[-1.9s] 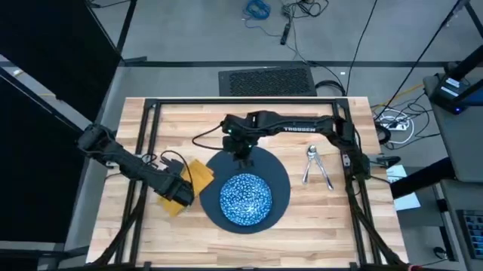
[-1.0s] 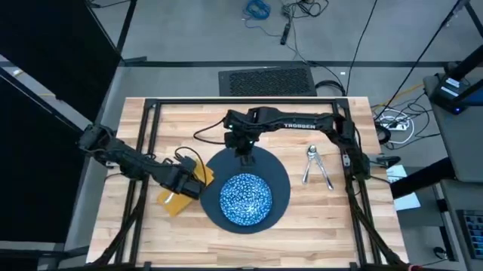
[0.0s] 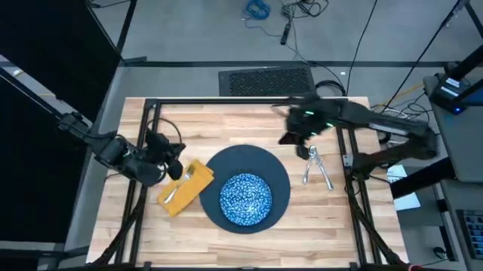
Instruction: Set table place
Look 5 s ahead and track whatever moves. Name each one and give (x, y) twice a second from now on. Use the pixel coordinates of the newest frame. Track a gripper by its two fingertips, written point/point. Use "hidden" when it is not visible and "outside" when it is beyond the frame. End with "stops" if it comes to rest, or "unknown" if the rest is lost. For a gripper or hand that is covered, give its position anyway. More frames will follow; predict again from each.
left gripper: (174, 169)/(180, 176) (185, 168)/(190, 175) (196, 167)/(200, 174) (200, 168)/(204, 176) (192, 168)/(198, 176) (189, 177)/(200, 186) (183, 182)/(195, 192) (177, 184)/(189, 196) (178, 184)/(189, 195) (179, 184)/(188, 192) (183, 185)/(189, 190)
right gripper: (278, 142)/(281, 144) (283, 145)/(284, 147) (287, 148)/(287, 149) (287, 149)/(287, 150) (286, 148)/(286, 153) (283, 148)/(283, 156) stops

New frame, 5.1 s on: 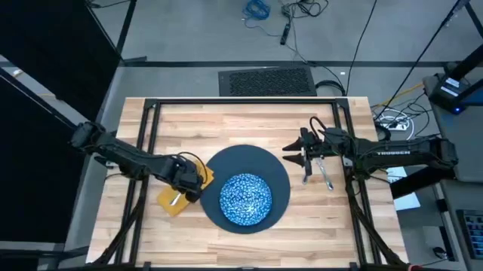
yellow folded napkin: (185, 187) (185, 187) (189, 190) (193, 194) (195, 196) (193, 197) stops
silver fork: (185, 187) (184, 186) (188, 188) (192, 191) (194, 193) (192, 195) stops
left gripper: (184, 185)/(189, 189) (184, 183)/(188, 187) (187, 185)/(191, 187) (190, 187)/(195, 189) (192, 190)/(196, 190) (189, 192)/(194, 192) (187, 192)/(195, 193) (187, 189)/(200, 190) (192, 175)/(204, 177) (197, 152)/(204, 158) (199, 140)/(203, 147)
right gripper: (281, 149)/(282, 157) (281, 150)/(282, 158) (282, 152)/(283, 161) (283, 155)/(284, 164) (283, 157)/(284, 165) (282, 157)/(284, 165) (282, 157)/(284, 165) (282, 154)/(283, 162) (288, 151)/(289, 160) (303, 155)/(305, 166) (310, 160)/(316, 167)

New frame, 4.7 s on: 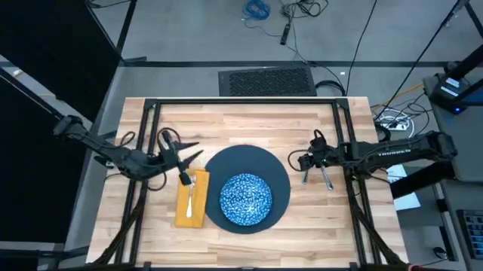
silver knife: (321, 169) (321, 169) (321, 169) (321, 169) (321, 169) (314, 172) (303, 178) (295, 181) stops
silver spoon: (309, 164) (309, 164) (309, 164) (309, 164) (309, 164) (304, 166) (297, 168) (290, 170) (296, 173) hidden hidden
right gripper: (309, 157)/(311, 169) (311, 161)/(319, 166) (312, 166)/(327, 163) (311, 168)/(326, 164) (310, 171)/(325, 165) (305, 174)/(317, 170) (299, 179)/(305, 176) (292, 182)/(297, 180) (293, 180)/(301, 176) (292, 176)/(303, 170) (292, 175)/(303, 169)

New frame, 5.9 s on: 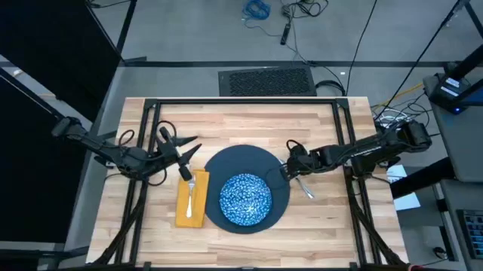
silver spoon: hidden hidden hidden hidden hidden hidden (309, 166) (305, 170) hidden hidden (316, 176)
right gripper: (291, 174)/(302, 168) (293, 173)/(302, 167) (293, 172)/(302, 166) (291, 172)/(301, 166) (294, 171)/(304, 165) (298, 168)/(308, 163) (301, 171)/(310, 166) (303, 179)/(311, 174) (307, 182)/(315, 178) stops

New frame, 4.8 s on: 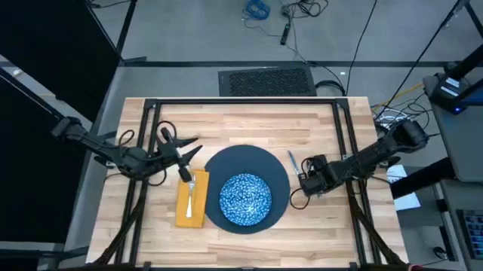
silver knife: (299, 173) (299, 173) (299, 173) (297, 174) (296, 179) (295, 186) (294, 190) stops
left gripper: (198, 138)/(203, 145) (198, 138)/(203, 145) (198, 138)/(203, 145) (198, 138)/(203, 145) (198, 139)/(203, 146) (198, 142)/(203, 149) (198, 144)/(202, 151) (198, 144)/(202, 151) (198, 145)/(202, 152) stops
right gripper: (311, 181)/(317, 178) (303, 182)/(313, 178) (299, 181)/(308, 177) (296, 182)/(302, 179) (295, 188)/(300, 186) (294, 195)/(299, 194) (296, 196)/(303, 194) (299, 195)/(309, 192) (309, 189)/(320, 185) (316, 185)/(325, 181) (316, 188)/(321, 187)

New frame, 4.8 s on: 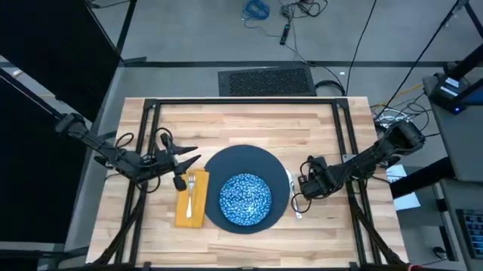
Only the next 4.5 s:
left gripper: (198, 148)/(202, 155) (198, 148)/(201, 156) (198, 148)/(201, 156) (198, 148)/(201, 156) (194, 146)/(197, 154) (177, 138)/(179, 146) (171, 132)/(173, 139) (175, 134)/(177, 141) (179, 139)/(180, 146) (182, 142)/(184, 148)
right gripper: (318, 184)/(324, 181) (312, 196)/(317, 194) (308, 201)/(313, 199) (305, 201)/(316, 199) (299, 186)/(303, 195) (309, 159)/(307, 167) (302, 155)/(304, 163) (297, 154)/(299, 161) stops

